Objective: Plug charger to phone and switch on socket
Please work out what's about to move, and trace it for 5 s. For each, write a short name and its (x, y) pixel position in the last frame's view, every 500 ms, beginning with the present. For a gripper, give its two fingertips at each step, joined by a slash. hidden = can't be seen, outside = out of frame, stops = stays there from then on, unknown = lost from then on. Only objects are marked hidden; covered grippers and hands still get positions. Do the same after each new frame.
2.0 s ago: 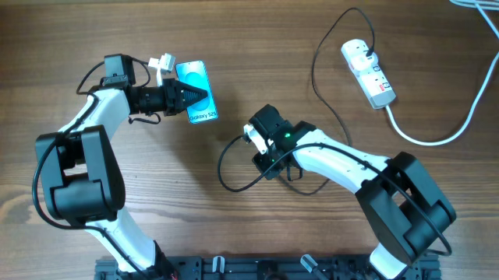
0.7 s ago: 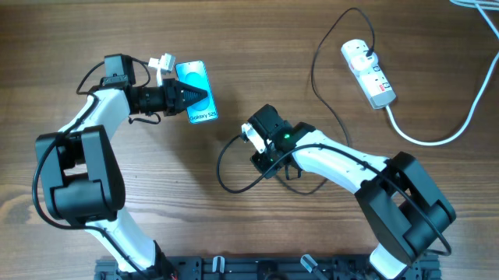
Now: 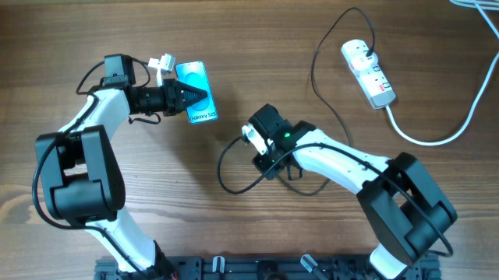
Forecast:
black charger cable: (331, 110) (297, 105) (317, 105) (329, 107) (335, 105) (338, 107) (299, 108) (291, 109) stops
robot's right gripper: (265, 165)/(265, 165) (212, 152)/(212, 152) (231, 147)/(231, 147) (303, 157)/(303, 157) (301, 159)/(304, 158) (297, 156)/(297, 156) (227, 140)/(227, 140) (218, 143)/(218, 143) (212, 140)/(212, 140) (212, 133)/(213, 133) (213, 133)/(213, 133)

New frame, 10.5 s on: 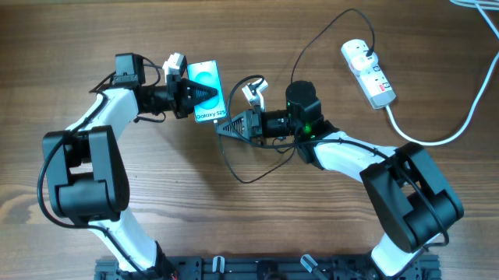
blue-screen Galaxy phone: (207, 91) (207, 92) (207, 92) (207, 92) (207, 92) (207, 92) (207, 92) (207, 96) (207, 103) (207, 111) (204, 111)
black charger cable: (292, 106) (290, 106) (291, 107) (290, 105) (291, 106) (291, 107) (290, 106) (292, 109) (295, 114) (299, 119) (299, 120)
robot's left gripper: (216, 93)/(216, 92) (218, 93)/(218, 93) (218, 94)/(218, 93) (218, 93)/(218, 93) (218, 94)/(218, 93) (218, 93)/(218, 93) (218, 93)/(218, 93) (218, 93)/(218, 92) (214, 100)/(214, 99) (218, 115)/(217, 115) (217, 115)/(217, 114)
robot's right gripper: (218, 130)/(218, 131) (216, 130)/(216, 131) (216, 132)/(217, 132) (215, 130)/(215, 130) (215, 131)/(216, 131) (216, 133)/(216, 133) (215, 131)/(215, 131) (215, 133)/(215, 133) (219, 144)/(219, 144) (238, 162)/(238, 162) (224, 179)/(224, 178)

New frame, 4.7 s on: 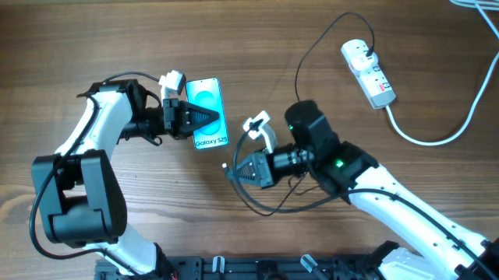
blue-screen Galaxy phone: (207, 114) (203, 109) (199, 104) (195, 100) (200, 102) (203, 102) (203, 102) (203, 102) (201, 100) (199, 98) (195, 97)
black charger cable: (300, 121) (298, 119) (295, 117) (292, 114) stops
robot's left gripper: (217, 115)/(217, 115) (216, 114)/(216, 114) (214, 107)/(214, 106) (205, 100)/(205, 100) (211, 103)/(211, 102) (214, 104)/(214, 104) (214, 104)/(214, 104) (214, 103)/(213, 103) (212, 101)/(212, 101) (210, 100)/(210, 99) (205, 98)/(205, 98)
robot's right gripper: (229, 175)/(229, 175) (217, 167)/(217, 167) (205, 153)/(206, 153) (213, 151)/(213, 150) (211, 150)/(211, 150) (211, 149)/(211, 149) (211, 148)/(211, 148) (213, 146)/(213, 146) (214, 143)/(214, 143) (209, 142)/(210, 142) (208, 133)/(208, 133)

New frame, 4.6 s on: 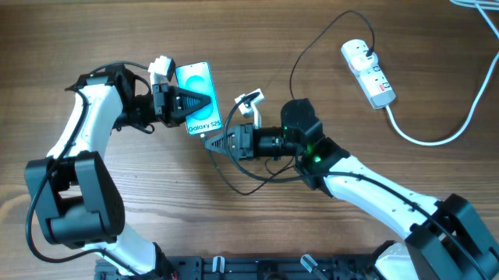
blue-screen Galaxy phone: (198, 98) (195, 97) (192, 96) (186, 96) (187, 98) (195, 101) (196, 101) (196, 101) (196, 101) (193, 99) (191, 97)
black charger cable: (294, 114) (294, 112) (294, 111) (315, 109) (333, 109) (341, 109) (342, 110) (341, 111) (336, 112) (313, 114) (291, 116)
robot's left gripper: (210, 100)/(210, 99) (204, 98)/(204, 98) (201, 97)/(201, 96) (193, 96)/(193, 95) (198, 101)/(198, 101) (207, 103)/(207, 103) (207, 103)/(207, 103) (207, 103)/(207, 103) (206, 101)/(206, 101) (199, 97)/(198, 96) (202, 98)/(202, 98)
robot's right gripper: (207, 143)/(207, 143) (208, 132)/(209, 132) (210, 138)/(210, 138) (252, 154)/(252, 154) (309, 161)/(309, 161) (304, 168)/(314, 167) (300, 171)/(309, 170) (303, 171)/(309, 170) (293, 177)/(293, 177) (237, 163)/(237, 163) (203, 158)/(203, 158)

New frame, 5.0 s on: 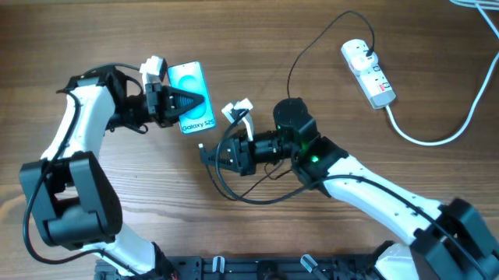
blue-screen Galaxy phone: (191, 97) (200, 99) (200, 99) (200, 98) (200, 98) (199, 98) (199, 97) (199, 96) (200, 98) (200, 97) (207, 101)
robot's left gripper: (202, 98)/(202, 98) (211, 101)/(211, 100) (211, 100)/(211, 100) (211, 99)/(211, 99) (211, 100)/(211, 99) (211, 99)/(211, 99) (210, 98)/(210, 98) (208, 97)/(208, 97) (211, 101)/(211, 100) (212, 99)/(211, 99) (216, 101)/(215, 100)
robot's right gripper: (203, 158)/(203, 158) (206, 148)/(206, 148) (207, 148)/(207, 148) (209, 146)/(209, 146) (209, 147)/(209, 146) (208, 146)/(209, 146) (208, 142)/(208, 142) (207, 139)/(207, 139) (209, 137)/(216, 132) (204, 151)/(204, 151) (208, 131)/(218, 127)

